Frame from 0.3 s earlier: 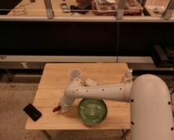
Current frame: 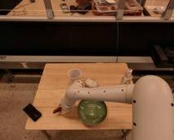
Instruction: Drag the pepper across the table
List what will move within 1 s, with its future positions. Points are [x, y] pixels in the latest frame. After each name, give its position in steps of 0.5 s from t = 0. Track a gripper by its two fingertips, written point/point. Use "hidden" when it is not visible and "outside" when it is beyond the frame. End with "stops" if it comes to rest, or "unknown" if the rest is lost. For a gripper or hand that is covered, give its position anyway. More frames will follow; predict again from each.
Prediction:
dark red pepper: [58, 110] [57, 114] [58, 116]
robot's right gripper: [63, 112]/[63, 113] [63, 117]/[63, 118] [64, 119]/[65, 121]

